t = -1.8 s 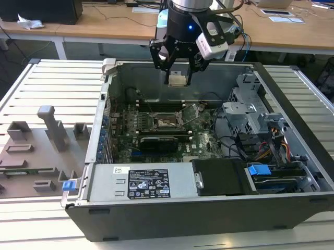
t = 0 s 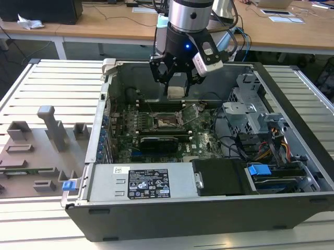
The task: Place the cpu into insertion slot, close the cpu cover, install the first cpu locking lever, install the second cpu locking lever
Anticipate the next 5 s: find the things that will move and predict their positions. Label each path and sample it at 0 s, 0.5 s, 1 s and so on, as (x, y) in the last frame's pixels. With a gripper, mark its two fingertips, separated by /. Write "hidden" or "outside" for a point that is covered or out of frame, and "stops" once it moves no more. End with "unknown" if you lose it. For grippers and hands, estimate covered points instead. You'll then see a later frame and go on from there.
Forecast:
silver square CPU: (176, 92) (176, 94) (175, 96) (175, 100) stops
gripper: (184, 95)/(167, 94) (184, 96)/(167, 96) (184, 98)/(167, 98) (183, 100)/(166, 100) (183, 104)/(166, 104) stops

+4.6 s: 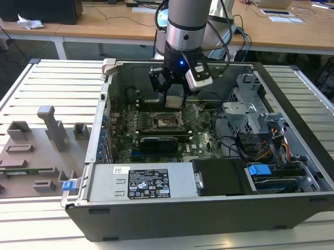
gripper: (182, 104)/(166, 103) (183, 105)/(166, 102) (183, 106)/(167, 102) (183, 106)/(168, 102) (184, 107)/(169, 101) (184, 107)/(170, 101) (184, 108)/(171, 101) (184, 109)/(171, 101) stops

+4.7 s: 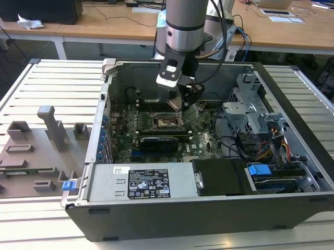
gripper: (184, 110)/(173, 101) (184, 110)/(174, 101) (184, 111)/(175, 101) (183, 111)/(176, 101) (183, 112)/(177, 101) (183, 112)/(177, 101) (182, 112)/(178, 101) (182, 113)/(179, 102) stops

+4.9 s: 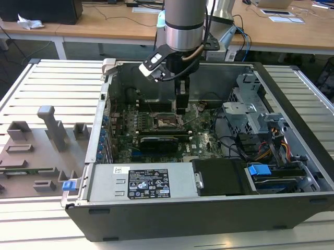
silver square CPU: (178, 106) (178, 106) (178, 106) (178, 105) (178, 105) (177, 105) (173, 105) (168, 105) (166, 106) stops
gripper: (181, 113)/(180, 102) (180, 114)/(181, 103) (181, 114)/(180, 102) (182, 113)/(179, 102) (182, 113)/(179, 102) (181, 113)/(178, 102) (176, 113)/(173, 102) (171, 113)/(168, 101) (169, 113)/(166, 102) stops

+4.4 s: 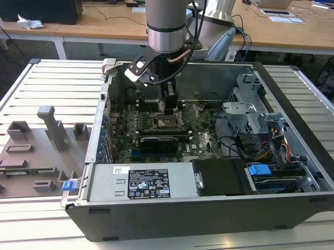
silver square CPU: (166, 106) (166, 108) (166, 109) (166, 111) (165, 112) (165, 113) (165, 113) (165, 113) (165, 115) stops
gripper: (169, 114)/(166, 103) (169, 115)/(166, 104) (169, 116)/(166, 105) (168, 118)/(166, 107) (168, 119)/(166, 108) (168, 120)/(166, 109) (168, 121)/(165, 110) (167, 120)/(165, 109) (167, 121)/(165, 111) (167, 123)/(165, 113) (166, 125)/(165, 115)

